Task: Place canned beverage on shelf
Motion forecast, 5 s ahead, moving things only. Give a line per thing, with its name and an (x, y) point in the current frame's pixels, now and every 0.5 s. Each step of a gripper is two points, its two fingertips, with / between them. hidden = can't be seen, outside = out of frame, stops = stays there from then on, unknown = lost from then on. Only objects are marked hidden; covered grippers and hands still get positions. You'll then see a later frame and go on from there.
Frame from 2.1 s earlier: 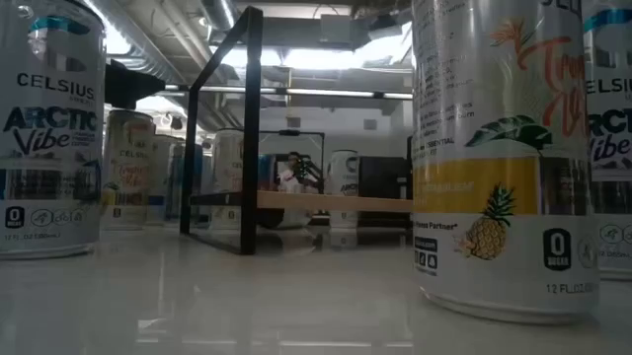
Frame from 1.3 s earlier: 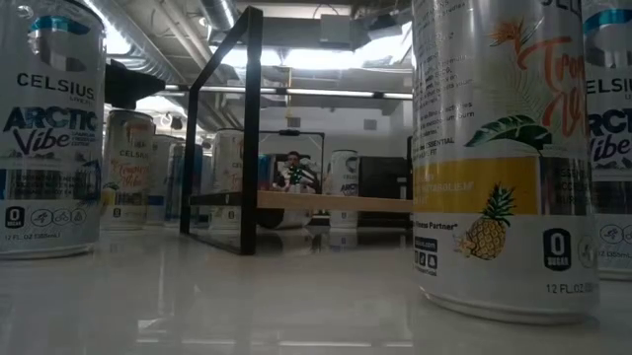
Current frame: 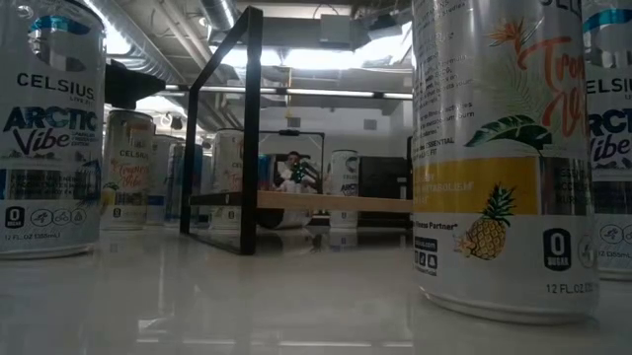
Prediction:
robot's right gripper: (502, 97)/(502, 97) (514, 48)/(497, 67) outside/(493, 41) outside outside/(407, 19) (334, 79)/(346, 91) (332, 129)/(341, 136) (332, 146)/(342, 151) (336, 151)/(349, 154) (337, 151)/(350, 156) (328, 162)/(341, 165)

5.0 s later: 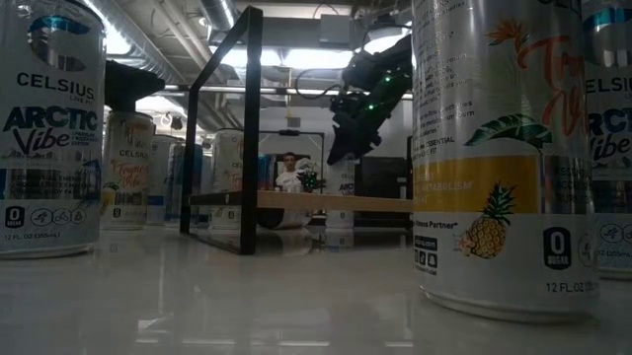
white and blue Celsius can: (341, 189) (343, 188) (368, 143) (381, 145) (393, 154) (400, 160) stops
robot's left gripper: (164, 86)/(157, 81) (164, 86)/(157, 81) (164, 86)/(157, 81) (164, 86)/(157, 81) (164, 86)/(157, 81) (164, 86)/(157, 81) (164, 86)/(157, 81) (164, 86)/(157, 81) (166, 67)/(159, 62) (160, 14)/(154, 4) (167, 36)/(159, 9)
robot's right gripper: (328, 162)/(341, 165) (333, 161)/(343, 164) (358, 111)/(369, 118) (379, 100)/(390, 108) (387, 129)/(400, 132) (385, 135)/(398, 137) (385, 137)/(401, 139) (381, 125)/(398, 128) (370, 90)/(388, 98) (363, 82)/(379, 92) (362, 82)/(379, 92)

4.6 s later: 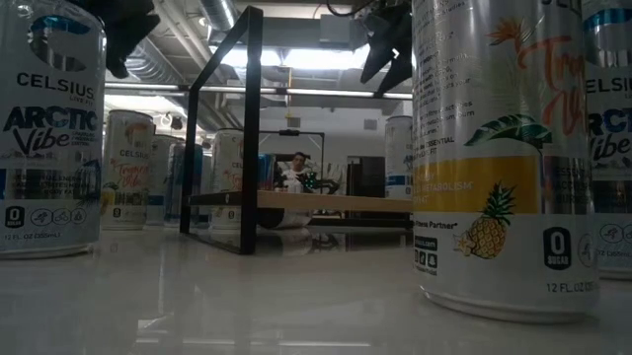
robot's left gripper: (161, 18)/(156, 6) (167, 38)/(160, 11) (165, 46)/(163, 19) (154, 44)/(160, 19) (164, 21)/(178, 2) (175, 11)/outside (175, 98)/(197, 91) (174, 128)/(197, 121) (172, 127)/(195, 122) (175, 128)/(197, 121) (164, 130)/(192, 123)
robot's right gripper: (362, 82)/(379, 92) (362, 82)/(379, 92) (362, 81)/(379, 92) (362, 81)/(378, 92) (361, 80)/(377, 91) (367, 81)/(380, 87) (388, 50)/(400, 56) (387, 53)/(397, 59) (387, 61)/(397, 66) stops

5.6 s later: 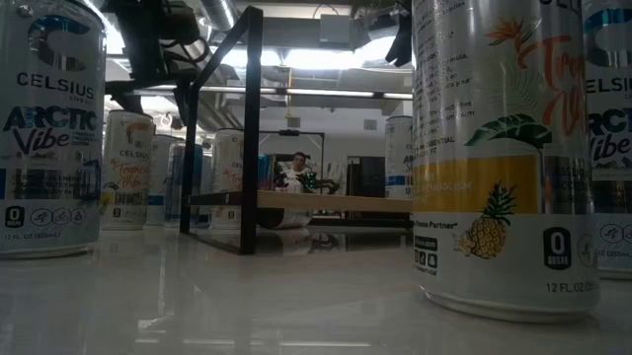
white and blue Celsius can: (162, 179) (162, 179) (162, 179) (162, 179) (162, 179) (162, 172) (165, 148) (204, 87) (257, 80) (301, 84) (276, 113)
robot's left gripper: (149, 132)/(185, 126) (150, 131)/(188, 125) (150, 137)/(189, 135) (147, 151)/(187, 154) (150, 151)/(178, 154) (152, 145)/(176, 146) (153, 121)/(176, 119) (192, 79)/(210, 69) (242, 46)/(254, 26) (273, 68)/(286, 44) (250, 104)/(267, 83)
robot's right gripper: (387, 61)/(397, 66) (387, 61)/(397, 66) (387, 61)/(397, 66) (388, 61)/(397, 66) (388, 61)/(397, 67) (389, 62)/(398, 68) (389, 62)/(398, 68) (389, 62)/(398, 68) (389, 62)/(398, 68) (384, 49)/(389, 62) (378, 19)/(375, 42)

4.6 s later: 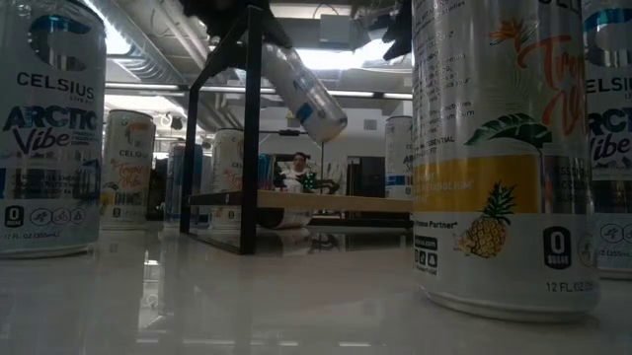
white and blue Celsius can: (302, 94) (270, 118) (251, 133) (252, 133) (253, 134) (255, 136) (273, 130) (280, 127) (282, 126) stops
robot's left gripper: (275, 76)/(289, 51) (244, 107)/(261, 87) (232, 113)/(250, 94) (235, 113)/(253, 94) (235, 114)/(254, 96) (233, 115)/(256, 98) (249, 107)/(272, 88) (254, 105)/(276, 85) (256, 103)/(278, 82) stops
robot's right gripper: (382, 42)/(385, 58) (377, 11)/(373, 36) (368, 6)/(362, 32) (336, 45)/(334, 68) (274, 70)/(284, 88) (258, 92)/(278, 99) (253, 89)/(276, 95) (259, 91)/(283, 94) (264, 104)/(288, 106) (263, 112)/(287, 114) (265, 112)/(284, 113)

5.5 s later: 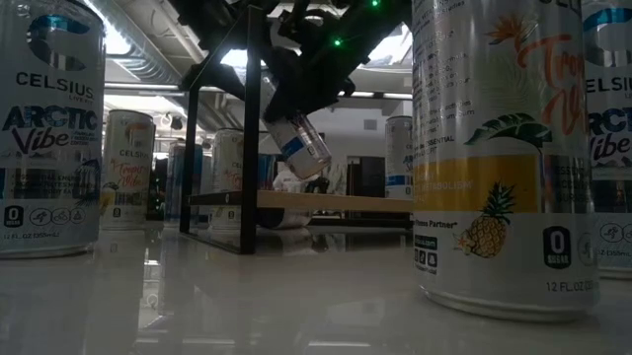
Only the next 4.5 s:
white and blue Celsius can: (288, 125) (316, 118) (380, 88) (406, 87) (408, 107) (398, 137) (396, 148) stops
robot's left gripper: (256, 103)/(282, 78) (269, 94)/(291, 68) (267, 93)/(288, 71) (268, 93)/(288, 71) (270, 92)/(290, 69) (281, 84)/(301, 61) (317, 104)/(337, 83) (331, 132)/(353, 113) stops
robot's right gripper: (270, 116)/(287, 116) (293, 114)/(308, 113) (364, 83)/(375, 84) (399, 47)/(410, 62) (396, 92)/(409, 104) (380, 130)/(396, 137) (378, 136)/(393, 143) (378, 141)/(395, 148) stops

